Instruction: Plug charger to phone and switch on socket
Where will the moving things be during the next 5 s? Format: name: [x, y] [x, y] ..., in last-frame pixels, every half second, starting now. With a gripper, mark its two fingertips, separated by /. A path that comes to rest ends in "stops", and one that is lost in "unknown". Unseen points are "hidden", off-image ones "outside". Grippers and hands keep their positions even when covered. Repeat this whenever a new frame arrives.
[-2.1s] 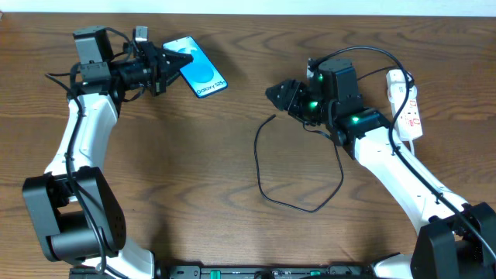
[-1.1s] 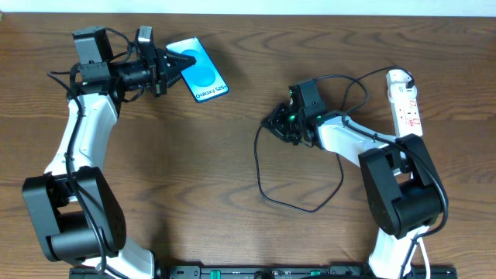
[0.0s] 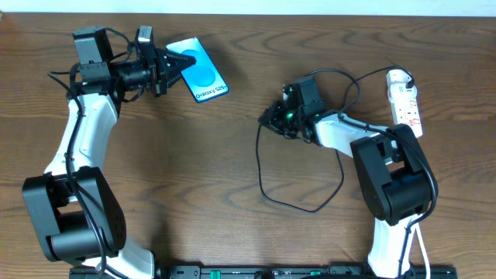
blue-screen smartphone: [196, 70] [196, 70] [197, 71] [198, 71] [199, 71] [200, 69] [200, 62] [206, 61] [209, 56] [218, 59] [223, 61]
black charging cable: [322, 144] [328, 146] [326, 145] [321, 146] [315, 147] [312, 145] [311, 142] [312, 141] stops
robot's left gripper: [193, 61]/[193, 60] [193, 61]/[193, 60] [194, 61]/[194, 60] [195, 60]/[195, 59] [196, 61]/[196, 60] [197, 59]/[197, 58] [197, 51]/[197, 50] [203, 48]/[203, 48] [205, 44]/[205, 44] [215, 47]/[215, 46] [221, 49]/[221, 48]
robot's right gripper: [261, 120]/[261, 120] [267, 125]/[267, 125] [260, 123]/[260, 123] [242, 137]/[242, 137] [228, 143]/[228, 143] [224, 138]/[224, 138] [225, 132]/[225, 132] [233, 124]/[233, 124] [237, 128]/[237, 128] stops

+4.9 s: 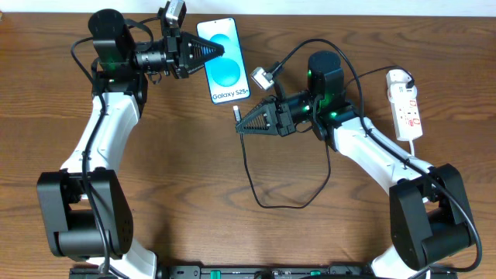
blue-screen smartphone: [223, 61] [223, 60] [223, 60] [223, 59] [226, 59] [229, 59] [230, 59] stops
robot's left gripper: [221, 49]/[221, 48] [221, 48]/[221, 48] [221, 47]/[221, 46] [222, 47]/[222, 47] [227, 48]/[227, 48] [227, 47]/[227, 47] [229, 47]/[229, 47] [229, 46]/[229, 46] [229, 47]/[229, 47] stops
robot's right gripper: [238, 128]/[238, 128] [238, 126]/[238, 126] [238, 126]/[238, 126] [237, 125]/[237, 125] [240, 123]/[240, 123] [242, 121]/[242, 121] [242, 120]/[242, 120] [242, 118]/[242, 118] [244, 118]/[244, 118] stops

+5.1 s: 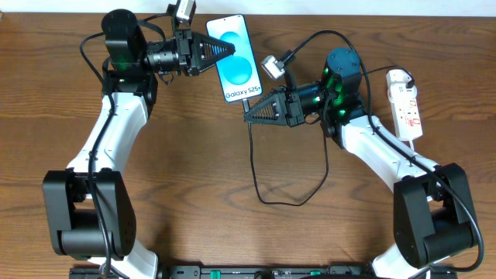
blue-screen smartphone: [234, 59] [235, 60] [233, 66] [233, 71] [234, 83] [232, 99] [224, 123] [217, 132] stops
black charging cable: [316, 139] [316, 140] [315, 142] [315, 143] [316, 148] [318, 154] [316, 160] stops
robot's left gripper: [233, 48]/[233, 48] [233, 51]/[233, 50] [232, 56]/[232, 55] [232, 62]/[232, 62] [232, 70]/[233, 69] [231, 88]/[231, 87] [222, 117]/[222, 117] [214, 126]/[215, 125] [214, 128]/[215, 128] [215, 128]/[216, 127] [218, 130]/[219, 130]
robot's right gripper: [247, 117]/[247, 117] [249, 115]/[248, 114] [251, 119]/[246, 113] [257, 121]/[252, 115] [262, 114]/[262, 114] [269, 114]/[275, 119] [273, 126]/[286, 133] [274, 121]/[297, 121] [274, 122]/[299, 121] [272, 125]/[297, 123] [270, 126]/[296, 123]

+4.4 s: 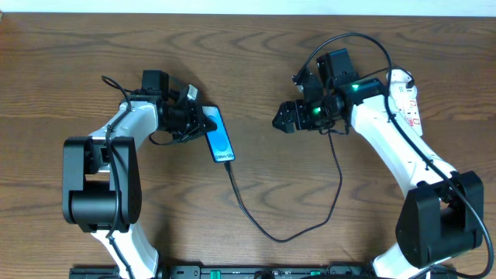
robot's left gripper: [214, 127]/[215, 127] [218, 130]/[218, 130] [213, 133]/[217, 130] [204, 131]/[213, 126] [186, 132]/[197, 128] [156, 122]/[174, 116] [138, 121]/[173, 112] stops
robot's right gripper: [274, 124]/[299, 122] [270, 127]/[296, 123] [271, 126]/[297, 123] [271, 126]/[297, 123] [271, 128]/[298, 124] [273, 128]/[297, 124] [302, 113]/[309, 112] [352, 102]/[352, 102] [413, 94]/[413, 94] [422, 97]/[422, 97] [422, 98]/[422, 98]

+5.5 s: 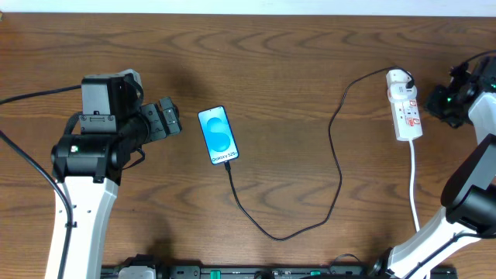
robot's right gripper: [427, 104]/[433, 107] [428, 102]/[437, 107] [420, 103]/[432, 108] [420, 103]/[432, 107] [416, 100]/[429, 104] [416, 100]/[429, 105] [414, 102]/[428, 107] [414, 100]/[428, 106] [411, 104]/[426, 112] [401, 105]/[418, 117] [416, 103]/[435, 113]

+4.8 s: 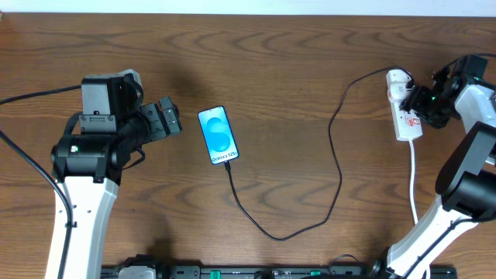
robot's right gripper: [404, 106]/[422, 116] [434, 83]/[457, 92] [371, 98]/[395, 96] [354, 135]/[395, 128] [359, 133]/[402, 127] [368, 113]/[417, 102] [365, 150]/[414, 143] [356, 162]/[400, 156] stops

